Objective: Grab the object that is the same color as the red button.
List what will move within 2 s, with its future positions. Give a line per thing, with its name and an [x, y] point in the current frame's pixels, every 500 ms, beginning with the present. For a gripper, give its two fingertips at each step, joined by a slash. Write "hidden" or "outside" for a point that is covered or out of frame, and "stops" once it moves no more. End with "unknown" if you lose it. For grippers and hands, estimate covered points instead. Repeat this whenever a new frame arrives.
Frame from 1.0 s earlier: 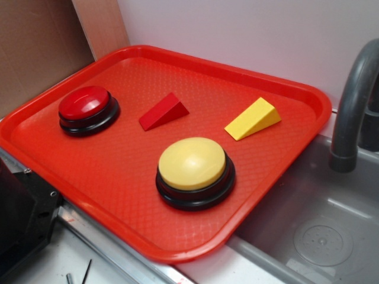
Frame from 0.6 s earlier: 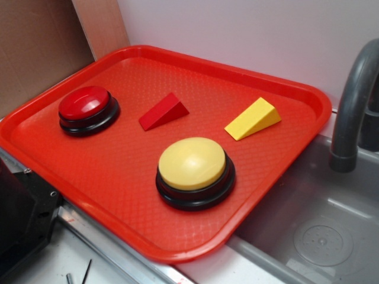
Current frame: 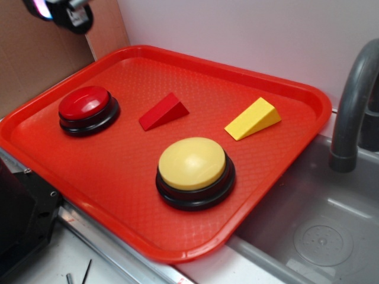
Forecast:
robot's right gripper: [60, 19]/[86, 28] [124, 52]/[142, 70] [148, 80]/[169, 102] [159, 101]/[180, 123] [169, 106]/[185, 123]

